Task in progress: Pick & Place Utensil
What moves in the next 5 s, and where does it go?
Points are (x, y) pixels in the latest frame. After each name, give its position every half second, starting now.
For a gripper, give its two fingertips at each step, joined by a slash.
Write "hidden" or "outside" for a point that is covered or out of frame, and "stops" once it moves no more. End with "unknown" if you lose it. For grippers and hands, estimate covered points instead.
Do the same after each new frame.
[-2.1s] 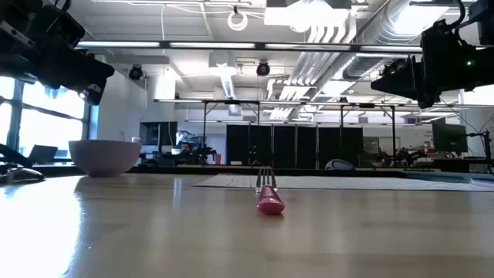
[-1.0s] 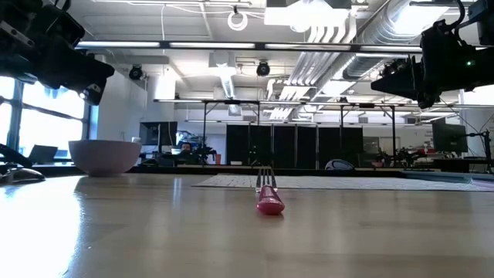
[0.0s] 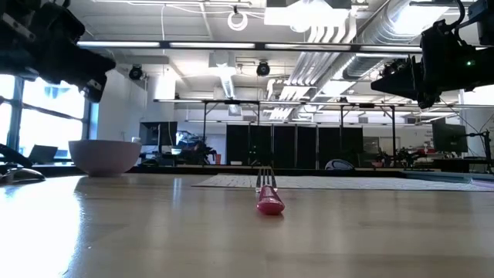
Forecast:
robot's left gripper: (113, 65)/(113, 65) (132, 41)/(132, 41) (154, 31)/(154, 31) (160, 3)/(160, 2) (171, 47)/(171, 47) (165, 81)/(165, 81) (161, 88)/(161, 88) (157, 91)/(157, 91) (152, 116)/(156, 115) (132, 129)/(144, 128) (120, 144)/(133, 145)

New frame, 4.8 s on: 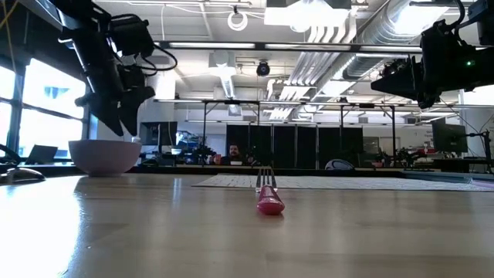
pale lavender bowl: (105, 158) (105, 158) (118, 151) (153, 129) (220, 123) (285, 135) (311, 149) (316, 157) (318, 159) stops
robot's left gripper: (123, 135)/(135, 135) (121, 151)/(132, 154) (138, 146)/(140, 146) (172, 115)/(173, 115) (230, 117)/(230, 117) (296, 131)/(296, 131) (319, 145)/(319, 145) (324, 153)/(324, 154) (326, 145)/(328, 147) (289, 115)/(290, 120) (262, 154)/(264, 157)

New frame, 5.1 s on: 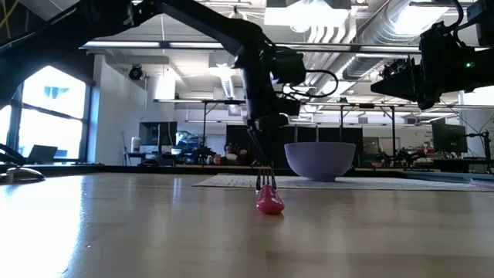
robot's left gripper: (269, 160)/(272, 162) (293, 157)/(297, 158) (263, 147)/(265, 149) (196, 130)/(196, 135) (128, 122)/(128, 128) (177, 78)/(176, 73) (186, 47)/(180, 36) (174, 70)/(168, 59) stops
robot's right gripper: (371, 89)/(371, 89) (371, 89)/(371, 89) (371, 89)/(371, 89) (371, 89)/(371, 89) (371, 90)/(371, 90) (370, 77)/(370, 77) (361, 51)/(361, 51) (322, 62)/(322, 62) (403, 95)/(403, 98) outside outside

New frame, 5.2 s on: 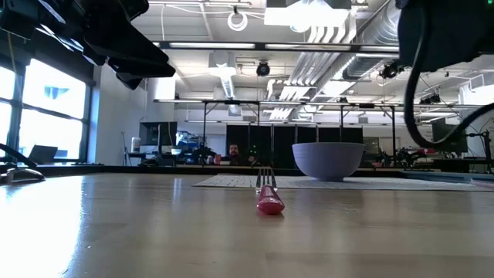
blue faceted drinking glass: hidden hidden hidden hidden hidden (427, 130) (417, 133) (414, 137) stops
robot's left gripper: (174, 71)/(167, 59) (172, 74)/(166, 63) (169, 80)/(163, 69) (170, 79)/(163, 69) (170, 79)/(163, 69) (168, 83)/(161, 73) stops
robot's right gripper: outside outside outside outside outside (375, 127)/(448, 144) (362, 142)/(430, 164) (324, 118)/(377, 146) (389, 45)/(429, 76) outside outside

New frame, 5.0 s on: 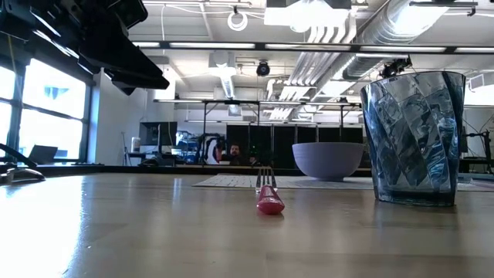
blue faceted drinking glass: (414, 137) (413, 137) (397, 134) (361, 111) (339, 69) (359, 57) (370, 105) (378, 138) (380, 153) stops
robot's right gripper: outside (490, 180)/(462, 170) (391, 154)/(393, 152) (336, 122)/(352, 132) (315, 50)/(340, 72) (340, 62)/(371, 64) (354, 106)/(384, 105) (362, 139)/(394, 139) (365, 153)/(397, 153) (363, 158)/(395, 156) (361, 160)/(393, 160)

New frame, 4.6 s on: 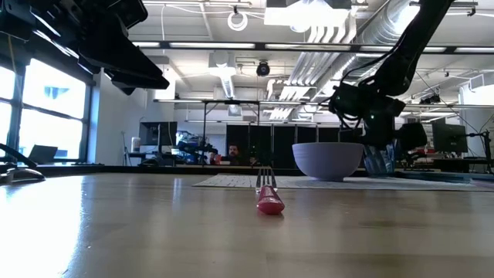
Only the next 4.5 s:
robot's right gripper: (362, 158)/(394, 157) (361, 160)/(393, 160) (363, 161)/(395, 161) (361, 165)/(394, 165) (367, 165)/(400, 163) (359, 148)/(390, 148) (322, 121)/(348, 130) (282, 84)/(303, 103) (298, 136)/(326, 139) (307, 142)/(334, 145)

